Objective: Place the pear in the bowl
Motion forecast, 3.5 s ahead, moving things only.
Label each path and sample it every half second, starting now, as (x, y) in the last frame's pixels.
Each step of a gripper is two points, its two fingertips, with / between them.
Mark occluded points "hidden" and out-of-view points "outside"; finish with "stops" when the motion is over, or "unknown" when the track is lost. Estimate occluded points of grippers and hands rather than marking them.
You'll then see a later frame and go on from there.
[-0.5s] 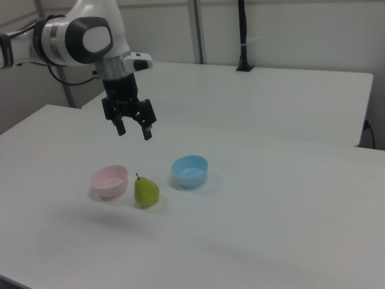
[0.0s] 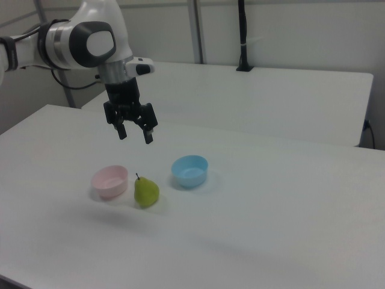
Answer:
green pear: (146, 192) (146, 192) (145, 192) (143, 191) (131, 183) (119, 175) (112, 171) (114, 176)
gripper: (150, 142)/(126, 139) (151, 164)/(127, 161) (153, 182)/(129, 181) (155, 192)/(134, 192) (156, 185)/(136, 186) (136, 164)/(117, 165) (120, 173)/(102, 174) (124, 169)/(99, 170)

